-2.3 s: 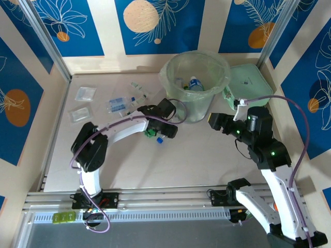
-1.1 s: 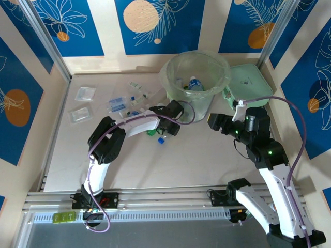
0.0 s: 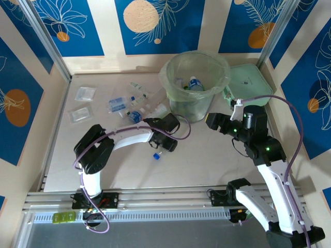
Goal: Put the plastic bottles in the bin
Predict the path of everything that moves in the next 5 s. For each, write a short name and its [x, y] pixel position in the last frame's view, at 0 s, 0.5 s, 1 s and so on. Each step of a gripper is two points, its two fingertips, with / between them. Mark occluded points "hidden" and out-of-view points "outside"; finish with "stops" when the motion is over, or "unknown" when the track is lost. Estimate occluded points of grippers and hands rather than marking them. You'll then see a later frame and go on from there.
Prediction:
clear bottle with blue cap and dark blue label: [164, 144] [164, 145] [168, 132] [170, 135] [169, 134] [172, 131] [184, 114] [190, 99] [195, 84] [193, 82] [191, 85]
robot's left gripper: [163, 142]/[172, 147] [164, 144]/[171, 149] [168, 126]/[174, 131] [172, 134]/[175, 141] [171, 133]/[174, 140] [169, 130]/[176, 142] [142, 113]/[155, 128] [131, 112]/[148, 125] [129, 111]/[146, 123] stops
robot's right gripper: [209, 116]/[220, 118] [209, 116]/[221, 118] [202, 115]/[211, 116] [175, 126]/[185, 118] [165, 125]/[171, 120] [168, 121]/[173, 118] [191, 92]/[197, 93] [209, 41]/[219, 45] [194, 64]/[204, 65] [187, 77]/[201, 78] [187, 69]/[203, 70]

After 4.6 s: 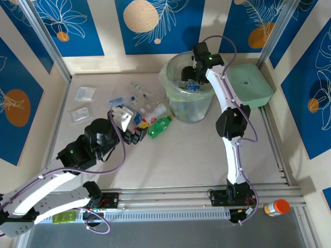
clear bottle with white cap and green band: [141, 90] [141, 90] [141, 90] [141, 90] [141, 90] [139, 91] [137, 91] [135, 91] [133, 96] [130, 108] [128, 124]
robot's left gripper: [127, 110]/[146, 122] [128, 110]/[146, 122] [121, 106]/[139, 108] [119, 93]/[133, 81] [124, 87]/[135, 75] [128, 92]/[138, 80] [128, 94]/[136, 84] [128, 92]/[134, 86] [125, 82]/[131, 75] [119, 85]/[125, 77] [117, 133]/[124, 126]
robot's right gripper: [186, 79]/[201, 79] [189, 64]/[203, 65] [187, 83]/[202, 82] [196, 108]/[209, 107] [189, 118]/[201, 118] [188, 117]/[201, 117] [189, 117]/[201, 117] [189, 116]/[201, 116] [187, 115]/[200, 115] [189, 116]/[201, 115] [186, 123]/[198, 122]

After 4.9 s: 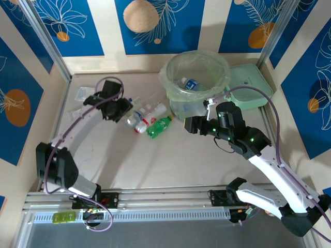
clear bottle with white cap and green band: [128, 117] [128, 146] [130, 153] [133, 141] [139, 129] [150, 120] [150, 121] [156, 113] [182, 77] [196, 62] [200, 74]
robot's left gripper: [121, 115]/[128, 107] [116, 156]/[124, 149] [114, 161]/[124, 150] [115, 158]/[122, 150] [129, 122]/[135, 117] [145, 104]/[144, 106] [147, 106]/[144, 109] [147, 106]/[144, 110] [130, 100]/[140, 106] [126, 112]/[140, 117] [126, 112]/[140, 118]
robot's right gripper: [186, 120]/[198, 119] [183, 128]/[195, 127] [182, 128]/[194, 127] [183, 128]/[194, 127] [177, 119]/[188, 116] [162, 118]/[168, 116] [151, 118]/[156, 115] [150, 117]/[153, 115] [179, 83]/[186, 82] [194, 56]/[203, 55] [196, 79]/[205, 76]

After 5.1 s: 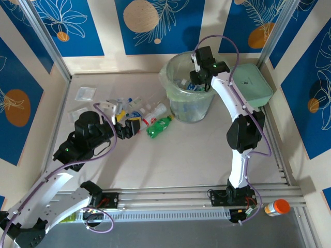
clear bottle with blue cap and pale blue label: [117, 106] [117, 106] [117, 106] [117, 106] [117, 106] [117, 106] [116, 104] [113, 95] [123, 79] [154, 95] [164, 106]
robot's left gripper: [125, 112]/[140, 118] [123, 111]/[138, 117] [119, 111]/[136, 116] [112, 108]/[131, 101] [103, 109]/[111, 94] [113, 112]/[113, 97] [115, 113]/[115, 103] [110, 100]/[111, 92] [122, 78]/[128, 71] [156, 92]/[163, 98] [170, 105]/[174, 116]
robot's right gripper: [197, 79]/[205, 77] [192, 78]/[206, 74] [193, 65]/[207, 62] [197, 104]/[208, 103] [198, 116]/[207, 115] [197, 117]/[207, 116] [196, 117]/[206, 116] [192, 118]/[202, 116] [195, 113]/[204, 111] [205, 103]/[215, 102] [180, 106]/[190, 96]

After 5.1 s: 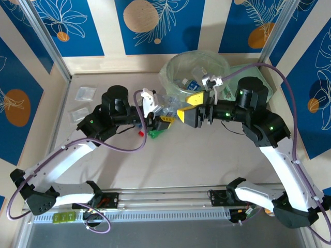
clear bottle with blue cap and pale blue label: [167, 109] [169, 120] [170, 119] [172, 118] [179, 109] [195, 83] [205, 64] [192, 71] [183, 78] stops
robot's left gripper: [172, 107]/[175, 118] [176, 119]/[175, 130] [178, 118]/[177, 130] [178, 118]/[177, 129] [153, 94]/[164, 115] [122, 95]/[143, 104] [122, 99]/[143, 108] [122, 98]/[143, 107] [122, 98]/[143, 107] [121, 98]/[143, 107] [130, 91]/[150, 95]
robot's right gripper: [178, 110]/[187, 99] [184, 130]/[185, 103] [174, 126]/[173, 106] [172, 121]/[171, 110] [179, 104]/[182, 95] [205, 49]/[212, 49] [206, 55]/[215, 54] [186, 60]/[196, 55] [179, 76]/[193, 67] [195, 57]/[205, 54] [196, 78]/[202, 77]

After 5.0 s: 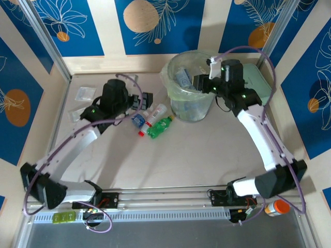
clear bottle with blue cap and dark blue label: hidden [192, 85] [193, 85] [196, 85] [198, 85] [198, 85] [198, 85] [199, 85] hidden hidden hidden
clear bottle with white cap and white label: [159, 98] [159, 98] [159, 98] [159, 97] [157, 96] [149, 75] [147, 63] [166, 82] [177, 94] [179, 96] [182, 97]
robot's left gripper: [130, 91]/[149, 95] [140, 77]/[156, 78] [150, 91]/[164, 93] [154, 91]/[167, 95] [155, 93]/[163, 96] [154, 84]/[162, 84] [144, 61]/[148, 58] [175, 87]/[175, 84] [181, 93]/[180, 92] [183, 94]/[181, 93] [184, 97]/[181, 95]
robot's right gripper: [196, 79]/[202, 78] [199, 93]/[209, 92] [196, 99]/[207, 98] [194, 102]/[206, 102] [195, 103]/[206, 103] [197, 100]/[208, 100] [195, 102]/[204, 103] [188, 98]/[198, 98] [187, 84]/[192, 85] [186, 82]/[188, 83] [187, 85]/[189, 86]

